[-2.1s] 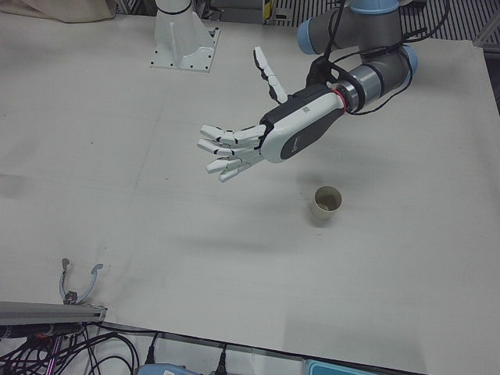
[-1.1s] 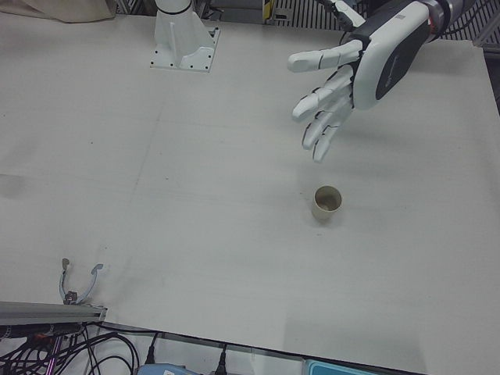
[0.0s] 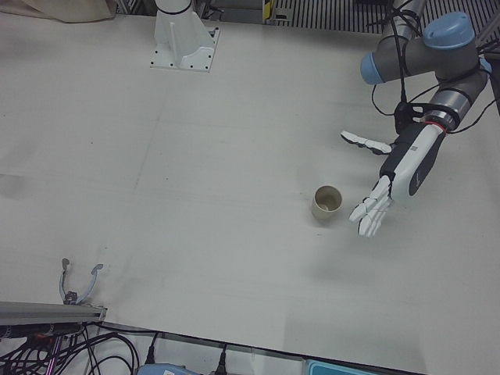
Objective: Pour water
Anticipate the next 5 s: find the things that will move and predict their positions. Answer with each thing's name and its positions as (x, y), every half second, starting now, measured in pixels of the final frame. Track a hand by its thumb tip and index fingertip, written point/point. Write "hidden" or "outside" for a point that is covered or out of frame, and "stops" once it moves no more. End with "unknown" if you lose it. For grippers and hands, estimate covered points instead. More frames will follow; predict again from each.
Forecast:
right robot hand: (341, 134)/(350, 219) (352, 153)/(358, 229) (351, 164)/(354, 234) (342, 167)/(341, 234) (333, 170)/(327, 234) (325, 172)/(317, 234) (317, 174)/(309, 235) (312, 173)/(301, 233) (310, 172)/(299, 226) (311, 172)/(303, 213) (310, 174)/(305, 205)

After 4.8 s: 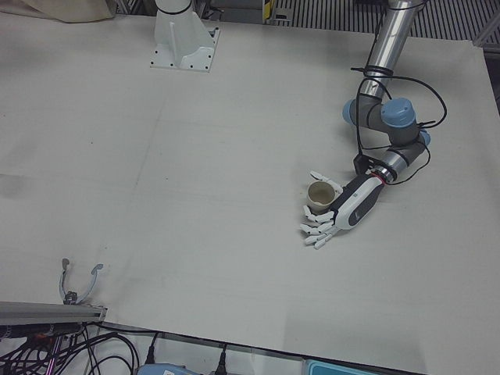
beige cup: (320, 198) (320, 196) (320, 193) (319, 191) (318, 189) (317, 187) (317, 187) stops
right robot hand: (311, 173)/(305, 206) (308, 175)/(304, 204) (306, 177)/(302, 202) (303, 178)/(300, 200) (302, 175)/(299, 197) (301, 173)/(298, 195) (301, 173)/(298, 196) stops

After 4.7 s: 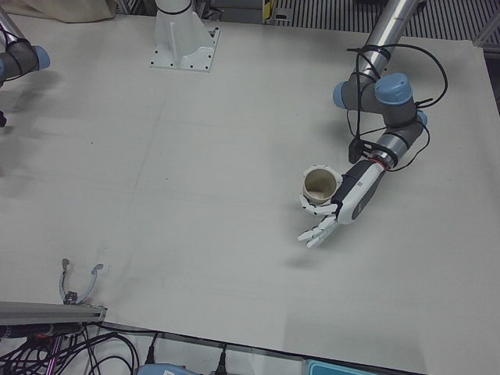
beige cup: (320, 187) (321, 187) (321, 187) (308, 181) (284, 173) (206, 154) (145, 137) (134, 128) (123, 120) (121, 116) (120, 113)
white ribbed-rim cup: hidden hidden hidden hidden hidden hidden hidden hidden (2, 84) (16, 81) (29, 77)
right robot hand: (304, 173)/(301, 195) (306, 174)/(302, 195) (307, 174)/(303, 195) (294, 168)/(289, 190) (271, 159)/(264, 182) (202, 138)/(187, 163) (150, 121)/(128, 148) (139, 114)/(117, 139) (130, 107)/(107, 132) (128, 103)/(105, 127) (127, 100)/(102, 123)

